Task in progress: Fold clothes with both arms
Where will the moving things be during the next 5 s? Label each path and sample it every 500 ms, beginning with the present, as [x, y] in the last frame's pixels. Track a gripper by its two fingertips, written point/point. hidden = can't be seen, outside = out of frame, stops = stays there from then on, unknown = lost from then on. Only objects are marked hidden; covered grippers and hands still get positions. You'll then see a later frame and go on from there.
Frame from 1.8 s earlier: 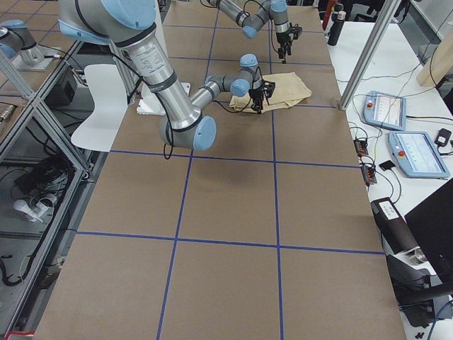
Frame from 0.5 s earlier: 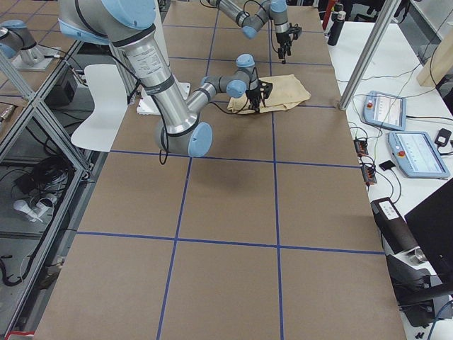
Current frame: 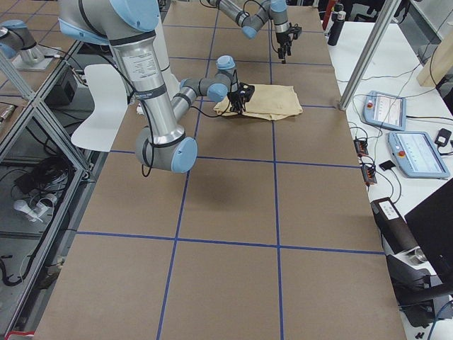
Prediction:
robot's left gripper: [289, 56]/[284, 64] [289, 56]/[283, 63] [287, 55]/[281, 63] [286, 56]/[281, 63] [286, 56]/[280, 63] [286, 56]/[280, 64] [286, 57]/[280, 64] [277, 58]/[273, 65] [246, 70]/[243, 75] [233, 77]/[232, 82] [231, 81]/[232, 83]
robot's right gripper: [241, 113]/[240, 114] [250, 105]/[246, 114] [258, 102]/[254, 112] [257, 107]/[255, 116] [255, 111]/[255, 119] [250, 123]/[252, 131] [250, 125]/[252, 133] [254, 109]/[252, 121] [251, 110]/[247, 124] stops

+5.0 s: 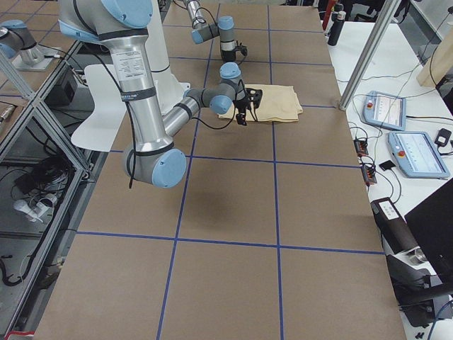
robot's right gripper: [249, 110]/[245, 125] [249, 110]/[245, 125] [249, 110]/[245, 124] [249, 110]/[245, 124] [249, 110]/[245, 124] [249, 110]/[244, 124] [246, 110]/[241, 124] [241, 104]/[233, 115] [228, 104]/[218, 113] [222, 105]/[213, 113] [223, 108]/[214, 115]

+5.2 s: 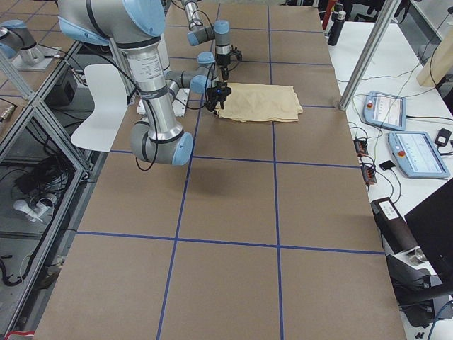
pale yellow shirt: [259, 103] [259, 103] [257, 103] [249, 102] [242, 101] [242, 103] [245, 105] [248, 106] [252, 107] [255, 107] [256, 107]
robot's left gripper: [225, 85]/[225, 86] [225, 85]/[225, 86] [225, 85]/[225, 86] [225, 85]/[225, 85] [219, 76]/[219, 76] [216, 67]/[216, 67] [237, 73]/[237, 74] [252, 78]/[252, 79] [262, 82]/[262, 82] [266, 83]/[266, 83] [270, 80]/[270, 83]
robot's right gripper: [222, 109]/[215, 114] [224, 108]/[218, 113] [221, 110]/[220, 111] [221, 108]/[220, 109] [210, 97]/[209, 97] [210, 92]/[210, 93] [232, 103]/[231, 104] [248, 104]/[248, 105] [260, 106]/[259, 106] [267, 109]/[266, 109] [275, 106]/[270, 112]

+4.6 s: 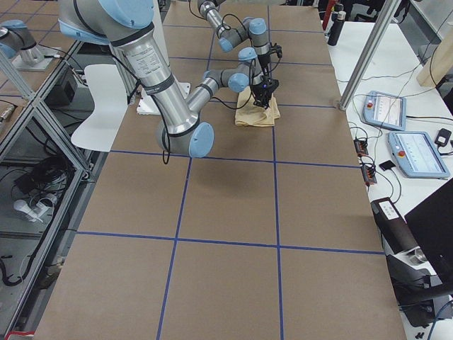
robot's left gripper: [267, 83]/[267, 83] [271, 77]/[272, 82] [276, 67]/[274, 74] [278, 60]/[275, 67] [284, 39]/[279, 45] [283, 13]/[278, 21] outside/[270, 3] outside outside outside outside
robot's right gripper: [268, 109]/[268, 110] [277, 102]/[269, 111] [267, 97]/[259, 108] [268, 105]/[263, 116] [279, 127]/[279, 141] [278, 167]/[281, 185] [261, 203]/[264, 226] [241, 224]/[243, 249] stops

